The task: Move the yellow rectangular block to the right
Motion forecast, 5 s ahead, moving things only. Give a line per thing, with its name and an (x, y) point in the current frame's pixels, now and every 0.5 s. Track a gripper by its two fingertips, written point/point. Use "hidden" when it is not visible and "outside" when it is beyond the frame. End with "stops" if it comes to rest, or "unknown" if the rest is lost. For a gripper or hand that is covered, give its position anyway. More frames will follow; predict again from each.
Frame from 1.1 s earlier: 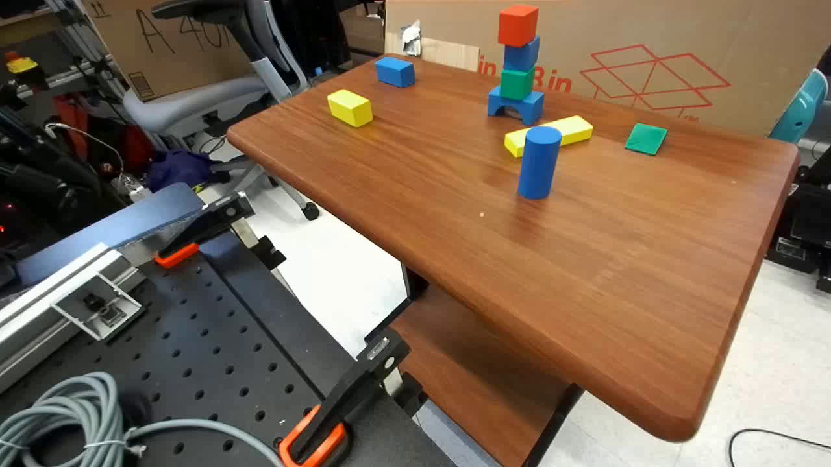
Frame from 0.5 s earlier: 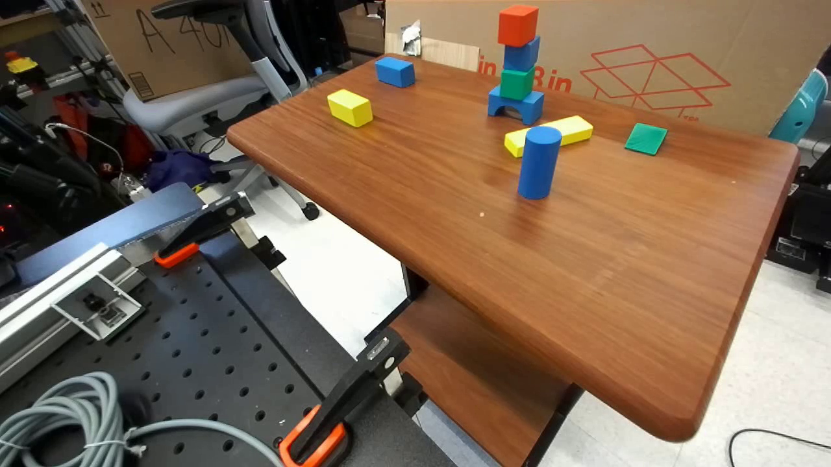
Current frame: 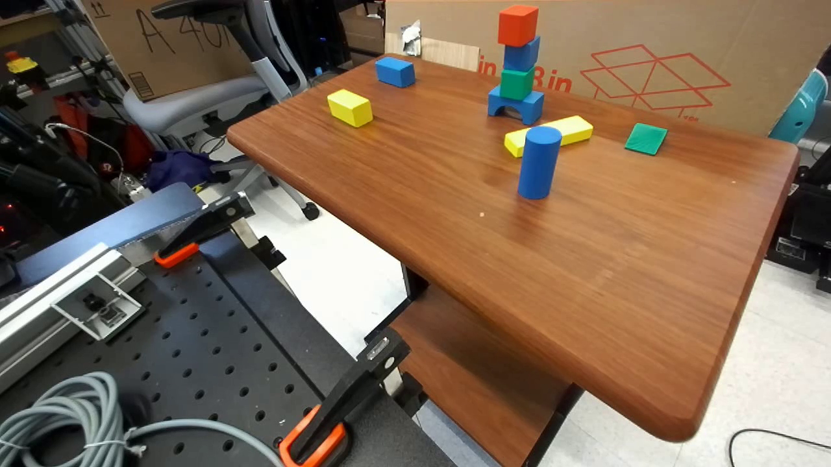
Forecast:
gripper: outside outside outside outside (210, 30)/(169, 12) (270, 123)/(234, 94) (316, 121)/(279, 95) (340, 125)/(303, 100) (360, 122)/(324, 99) (361, 118)/(325, 99) (368, 118)/(341, 105)

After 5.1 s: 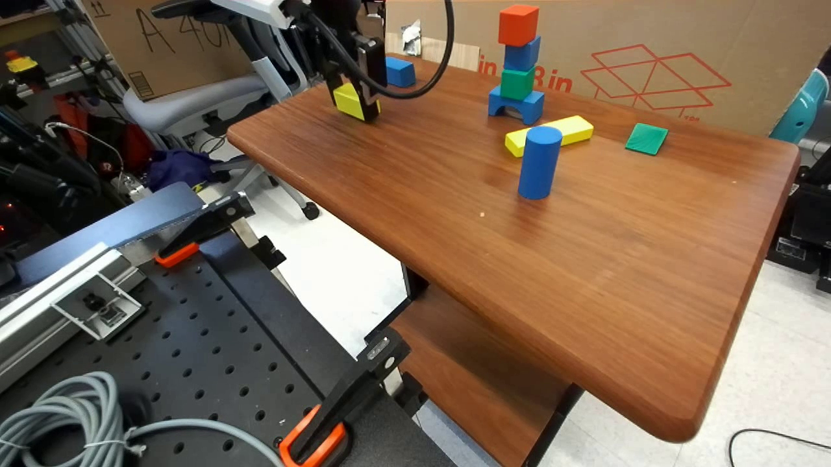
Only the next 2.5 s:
yellow rectangular block: (356, 101) (382, 98) (396, 121) (413, 152) (430, 166) (430, 169)
gripper: (370, 117)/(343, 105) (407, 108)/(372, 96) (408, 148)/(370, 133) (440, 173)/(397, 158) (455, 187)/(410, 170) (458, 163)/(395, 142)

